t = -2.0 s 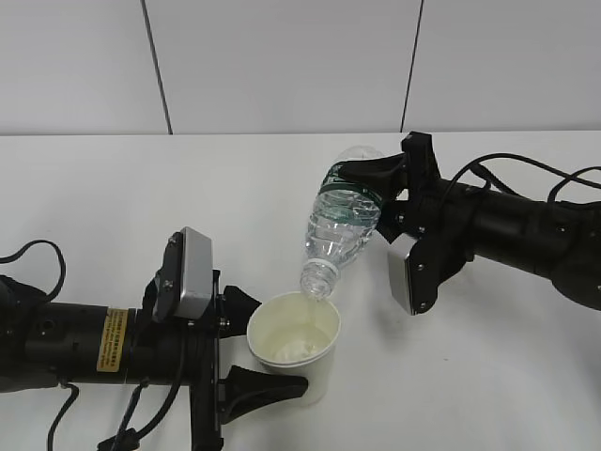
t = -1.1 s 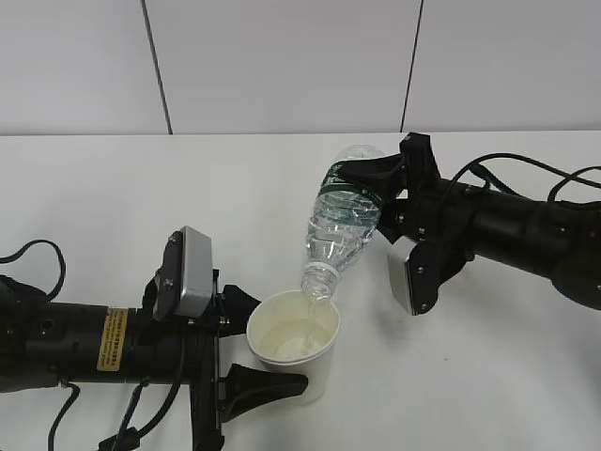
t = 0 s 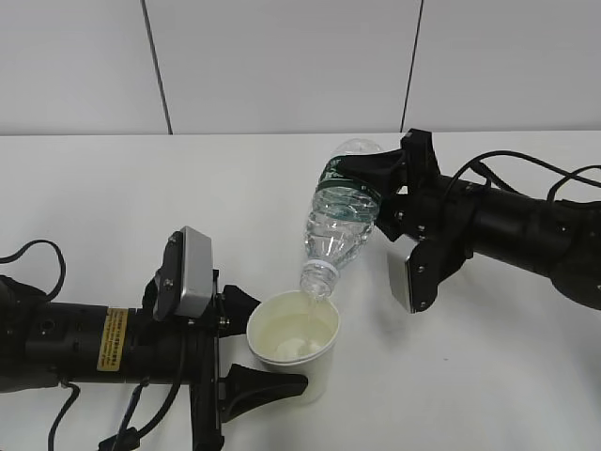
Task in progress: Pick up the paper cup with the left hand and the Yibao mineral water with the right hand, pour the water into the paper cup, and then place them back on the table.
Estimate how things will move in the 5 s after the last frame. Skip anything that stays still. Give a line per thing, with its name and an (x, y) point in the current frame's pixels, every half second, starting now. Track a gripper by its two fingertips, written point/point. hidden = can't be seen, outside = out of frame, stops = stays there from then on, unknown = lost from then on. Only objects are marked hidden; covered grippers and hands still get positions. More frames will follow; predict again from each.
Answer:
white paper cup: (294, 346) (294, 346) (291, 335) (283, 310) (273, 285) (264, 260) (254, 249) stops
clear water bottle with green label: (342, 213) (341, 211) (340, 210) (349, 193) (361, 170) (365, 177) (367, 192) (370, 197) (368, 202) (364, 216) (359, 220)
robot's left gripper: (292, 332)/(300, 379) (291, 334)/(299, 381) (288, 322)/(299, 365) (281, 299)/(296, 337) (263, 282)/(282, 314) (255, 255)/(277, 281) (246, 245)/(271, 266) (243, 237)/(274, 262) (227, 254)/(260, 281) (210, 250)/(245, 276) (200, 246)/(236, 271)
robot's right gripper: (351, 191)/(348, 165) (351, 191)/(348, 165) (348, 196)/(349, 167) (340, 214)/(348, 183) (350, 191)/(369, 172) (344, 213)/(362, 200) (349, 226)/(368, 214) (352, 233)/(370, 221) (352, 235)/(370, 222) (344, 252)/(365, 233) (343, 268)/(377, 241)

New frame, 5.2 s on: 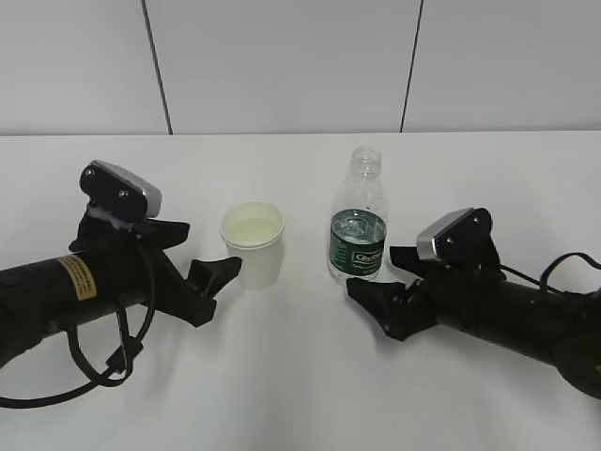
robot's left gripper: (195, 236)/(232, 262) (163, 225)/(199, 252) (91, 231)/(134, 254) (47, 260)/(94, 280) (18, 263)/(63, 287) outside outside stops
robot's right gripper: (356, 286)/(392, 259) (387, 305)/(427, 277) (397, 292)/(437, 263) (399, 273)/(439, 245) (407, 263)/(447, 238) (412, 269)/(452, 242) (410, 272)/(449, 244) (426, 283)/(467, 253) (437, 242)/(478, 211) (418, 180)/(459, 161) (417, 166)/(458, 146)

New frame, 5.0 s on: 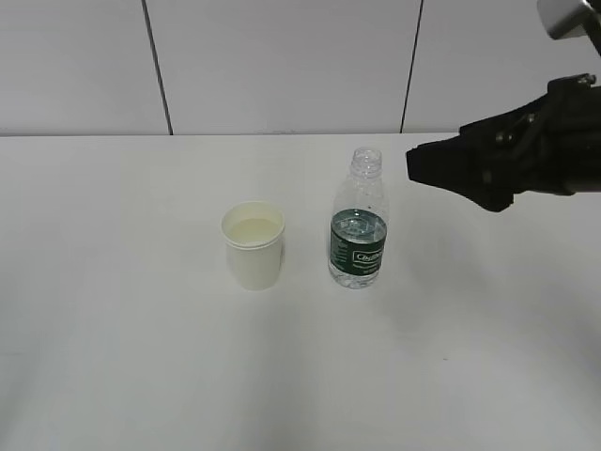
robot's right gripper: (417, 166)/(458, 146) (419, 163)/(461, 144) (442, 102)/(491, 78) outside outside outside outside outside stops

